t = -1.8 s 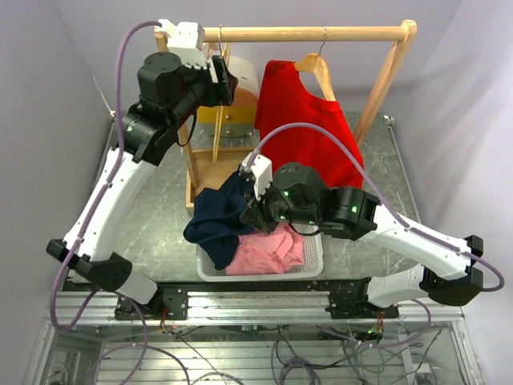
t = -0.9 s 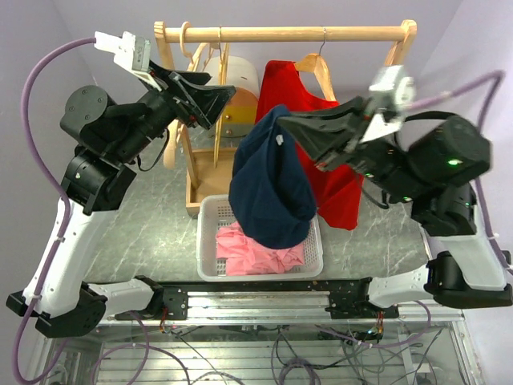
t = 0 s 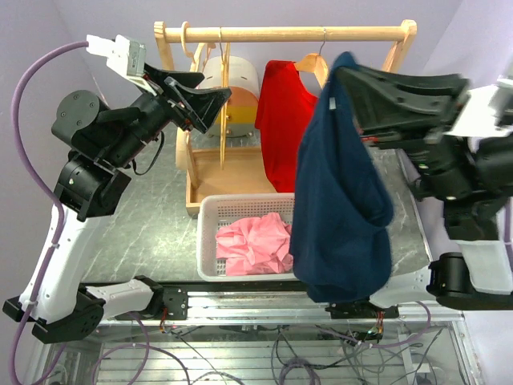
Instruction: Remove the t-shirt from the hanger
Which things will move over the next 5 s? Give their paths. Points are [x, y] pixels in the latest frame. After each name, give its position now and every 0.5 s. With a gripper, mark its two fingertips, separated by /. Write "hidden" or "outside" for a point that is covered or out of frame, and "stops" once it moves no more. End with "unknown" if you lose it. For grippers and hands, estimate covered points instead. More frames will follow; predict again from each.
navy blue t-shirt: [341, 194] [238, 204] [260, 226] [264, 235] [263, 239] [262, 242] [262, 244] [264, 241] stops
robot's left gripper: [202, 75]/[229, 89] [197, 83]/[224, 97] [196, 81]/[223, 95] [201, 86]/[228, 99] [207, 88]/[233, 102] [202, 94]/[228, 110] [202, 94]/[229, 111] [212, 81]/[240, 98] [208, 75]/[236, 94] [242, 71]/[267, 89] [288, 72]/[314, 89]
robot's right gripper: [338, 62]/[339, 61] [213, 99]/[214, 98] [275, 146]/[276, 145] [275, 184]/[276, 183] [267, 226]/[268, 225] [270, 233]/[275, 231] [271, 247]/[280, 245] [259, 214]/[279, 208] [269, 174]/[278, 171] [349, 93]/[362, 95] [363, 98]/[374, 100]

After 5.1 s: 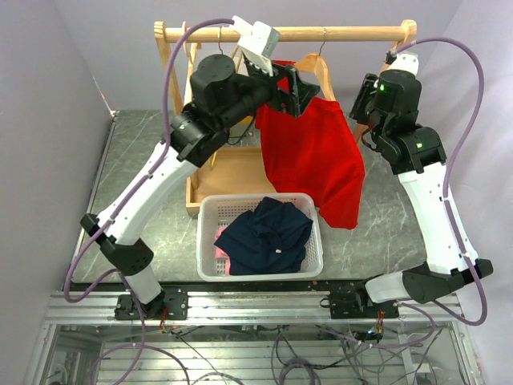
red t-shirt: [310, 144] [307, 148] [299, 153] [296, 158] [300, 149] [292, 148] [281, 150] [263, 162] [250, 171] [244, 177] [240, 175]
wooden hanger with metal hook: [314, 87] [314, 87] [313, 86] [315, 86] [316, 86] [305, 82] [293, 82] [278, 94] [268, 108] [258, 123] [250, 145]
robot's left gripper: [291, 72]/[319, 88] [289, 62]/[322, 69] [296, 64]/[329, 71] [310, 74]/[323, 77] [319, 75]/[321, 76] [307, 63]/[310, 64] [297, 68]/[299, 70] [272, 89]/[275, 91] [269, 100]/[271, 102] [261, 110]/[264, 112] [254, 135]/[256, 137]
robot's right gripper: [358, 100]/[369, 103] [336, 100]/[346, 102] [311, 104]/[320, 106] [309, 109]/[318, 110] [313, 114]/[323, 115] [319, 117]/[329, 118] [320, 118]/[332, 120] [301, 112]/[321, 114] [271, 118]/[292, 118] [295, 108]/[296, 108] [340, 92]/[341, 92]

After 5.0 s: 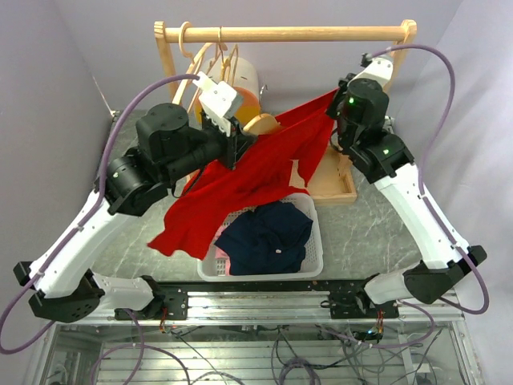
red t-shirt: [240, 175] [238, 184] [236, 191] [241, 213] [244, 219] [245, 219] [246, 218] [259, 202] [279, 173] [262, 191] [240, 192]
wooden hanger with metal hook: [250, 145] [246, 150] [248, 150] [256, 118] [266, 94] [266, 86] [265, 83] [252, 84] [257, 86] [250, 86] [248, 86]
robot's left gripper: [254, 135]/[256, 137] [239, 145]/[241, 147] [236, 145]/[238, 147] [250, 110]/[253, 112] [265, 85]/[268, 86] [278, 73]/[281, 73] [266, 69]/[269, 69] [236, 70]/[268, 74] [214, 68]/[245, 78] [190, 77]/[220, 91] [189, 89]/[219, 104]
robot's right gripper: [339, 92]/[340, 92] [329, 117]/[330, 117] [323, 138]/[324, 138] [275, 155]/[275, 155] [277, 167]/[278, 167] [284, 173]/[284, 173] [288, 175]/[289, 175] [300, 140]/[301, 139] [291, 56]/[292, 55] [297, 44]/[297, 43] [225, 75]/[226, 74]

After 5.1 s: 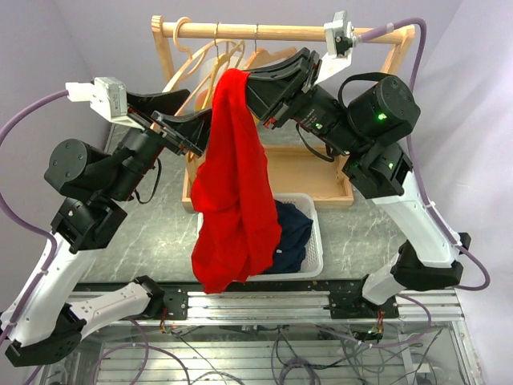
red t-shirt: [235, 191] [251, 192] [274, 202] [262, 217] [253, 231] [252, 236] [250, 236] [248, 237] [246, 236] [248, 233] [248, 233]
robot's left gripper: [188, 91]/[218, 105] [197, 90]/[228, 105] [219, 100]/[246, 120] [213, 104]/[240, 125] [196, 109]/[226, 128] [215, 147]/[237, 171] [214, 194]/[232, 212] [232, 223]/[232, 223] [234, 225]/[234, 225] [217, 220]/[229, 225] [204, 217]/[217, 219]
robot's right gripper: [224, 74]/[224, 74] [272, 79]/[272, 79] [300, 107]/[301, 107] [240, 139]/[241, 139] [242, 186]/[243, 185] [261, 212]/[262, 211] [266, 221]/[266, 221] [258, 230]/[259, 230] [254, 230]/[255, 230] [265, 211]/[275, 209] [301, 187]/[313, 188]

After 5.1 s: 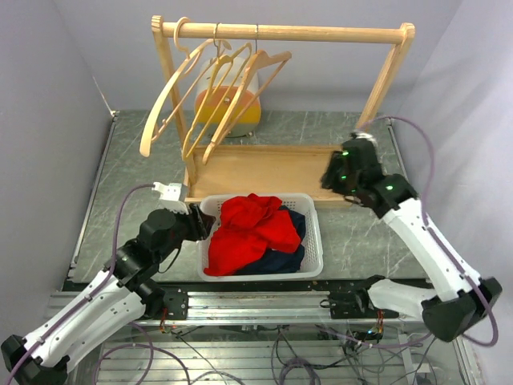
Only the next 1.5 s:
robot's left gripper: [201, 215]/[214, 217] [179, 212]/[192, 207] [157, 206]/[172, 197] [147, 193]/[169, 186]
robot's right gripper: [322, 180]/[334, 183] [379, 185]/[391, 193] [383, 184]/[404, 199] [388, 181]/[409, 196]

